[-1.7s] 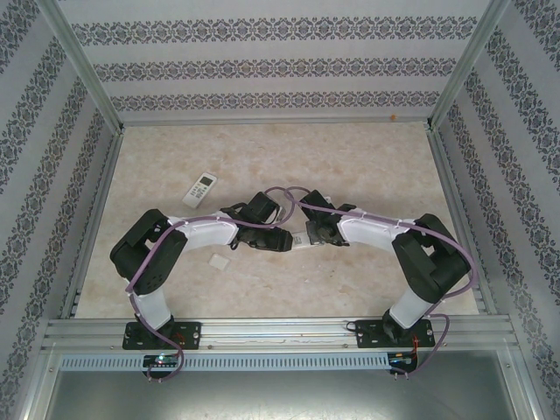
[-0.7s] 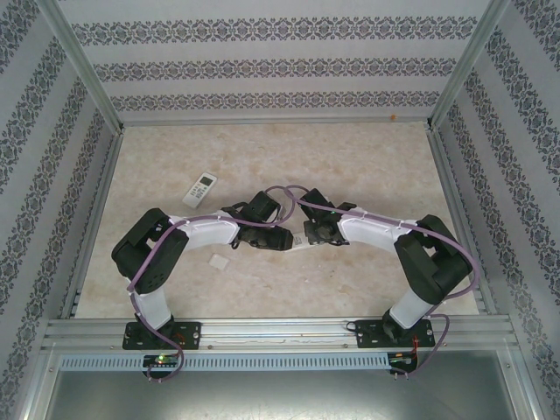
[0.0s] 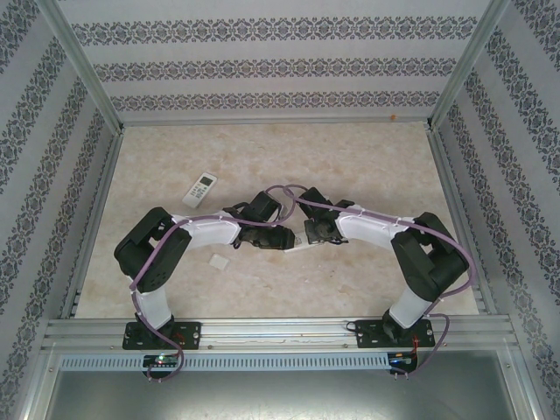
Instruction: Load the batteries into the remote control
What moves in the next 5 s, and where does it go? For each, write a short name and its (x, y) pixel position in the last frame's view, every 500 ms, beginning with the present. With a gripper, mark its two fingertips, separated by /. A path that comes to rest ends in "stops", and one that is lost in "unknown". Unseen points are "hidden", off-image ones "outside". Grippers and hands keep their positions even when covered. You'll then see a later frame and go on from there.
robot's left gripper: (280, 244)/(292, 244) (280, 244)/(292, 244) (266, 229)/(286, 232) (222, 215)/(240, 223) (225, 214)/(234, 218) (234, 220)/(236, 220) (282, 246)/(286, 246) (294, 268)/(303, 267) (277, 236)/(296, 234) (253, 225)/(276, 226) (253, 225)/(280, 226)
robot's right gripper: (320, 233)/(321, 233) (324, 239)/(328, 238) (309, 225)/(323, 224) (307, 225)/(327, 224) (306, 225)/(327, 224) (308, 223)/(329, 223) (320, 221)/(341, 224) (329, 221)/(350, 226) (321, 242)/(339, 246) (312, 272)/(323, 272) (317, 267)/(319, 267)

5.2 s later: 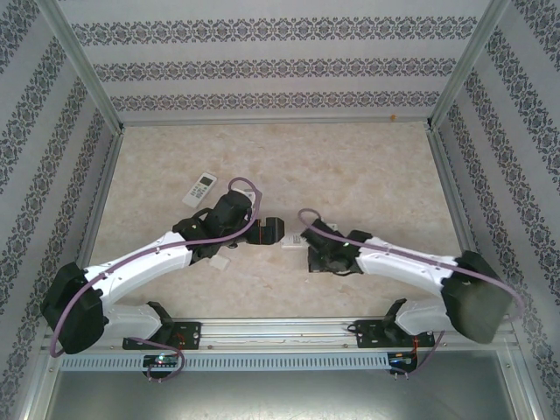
black and copper battery: hidden hidden hidden hidden hidden hidden hidden (329, 302) (343, 306) (349, 308) hidden
robot's left gripper: (253, 225)/(280, 227) (258, 229)/(285, 233) (258, 229)/(285, 233) (260, 237)/(284, 240) (272, 239)/(289, 241) (277, 239)/(289, 241) (277, 239)/(288, 241) (276, 239)/(288, 240) (264, 235)/(287, 239) (263, 227)/(290, 231) (263, 226)/(290, 231)
robot's right gripper: (318, 260)/(320, 260) (320, 244)/(321, 244) (315, 245)/(320, 246) (316, 243)/(320, 243) (317, 242)/(319, 242) (318, 241)/(318, 241) (316, 240)/(320, 240) (315, 234)/(322, 233) (329, 273)/(340, 276) (342, 297)/(354, 301) (346, 311)/(355, 314)

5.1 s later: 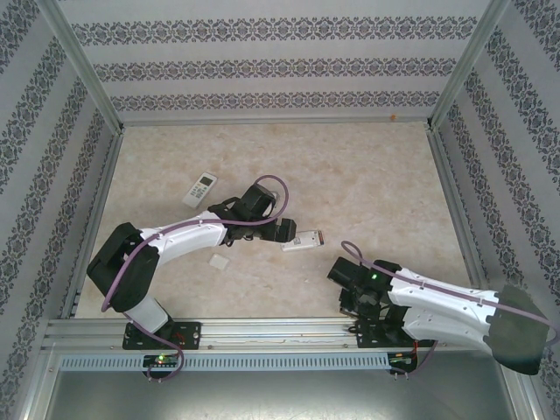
robot's left gripper: (263, 226)/(290, 231) (259, 228)/(286, 231) (256, 228)/(282, 229) (256, 228)/(282, 229) (263, 236)/(284, 236) (271, 248)/(287, 248) (271, 247)/(284, 248) (270, 246)/(284, 247) (268, 244)/(286, 245) (271, 249)/(292, 249) (270, 248)/(290, 249)
robot's right gripper: (348, 312)/(354, 314) (325, 253)/(326, 253) (318, 243)/(318, 242) (317, 243)/(320, 242) (316, 240)/(321, 239) (318, 240)/(321, 239) (318, 237)/(319, 237) (316, 232)/(317, 232) stops

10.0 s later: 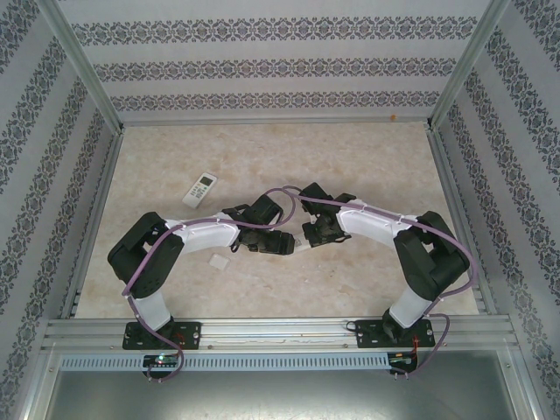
small white battery cover: (219, 262) (219, 262) (219, 262) (219, 262) hidden hidden (255, 213) (251, 211) (249, 210) (263, 218) (277, 226)
robot's left gripper: (268, 246)/(288, 248) (268, 246)/(288, 248) (268, 245)/(288, 247) (234, 219)/(259, 218) (171, 220)/(196, 208) (166, 229)/(190, 215) (206, 213)/(220, 202) (243, 219)/(251, 213) (247, 212)/(247, 212) (259, 221)/(259, 221) (280, 225)/(280, 225)
robot's right gripper: (315, 240)/(319, 238) (316, 239)/(318, 238) (314, 232)/(320, 231) (291, 228)/(310, 221) (219, 260)/(234, 249) (223, 256)/(224, 256) (257, 216)/(258, 216) (255, 207)/(256, 207) (252, 210)/(253, 210) (300, 180)/(323, 172) (298, 237)/(303, 207)

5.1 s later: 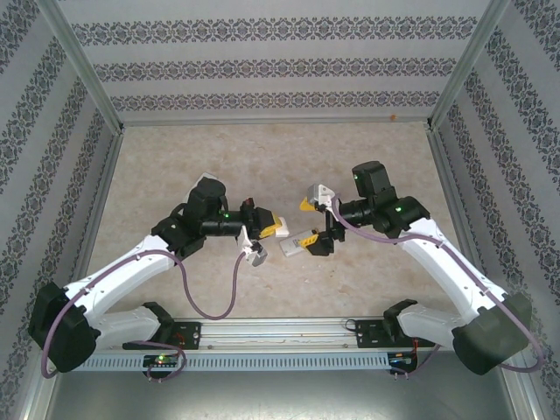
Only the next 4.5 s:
small white battery cover: (280, 228) (286, 227) (291, 227) (300, 229) (309, 232) (318, 234) stops
robot's left gripper: (280, 224)/(280, 224) (289, 229)/(288, 229) (290, 229)/(290, 230) (275, 211)/(272, 240) (237, 220)/(259, 245) (238, 217)/(261, 242) (240, 216)/(263, 241) (244, 223)/(267, 240) (279, 248)/(302, 253) (281, 254)/(300, 265)
robot's right gripper: (299, 242)/(301, 211) (291, 248)/(285, 214) (290, 242)/(286, 222) (300, 230)/(297, 211) (318, 240)/(312, 224) (323, 243)/(316, 229) (322, 243)/(314, 227) (308, 223)/(312, 201) (318, 229)/(334, 228) (317, 231)/(330, 232)

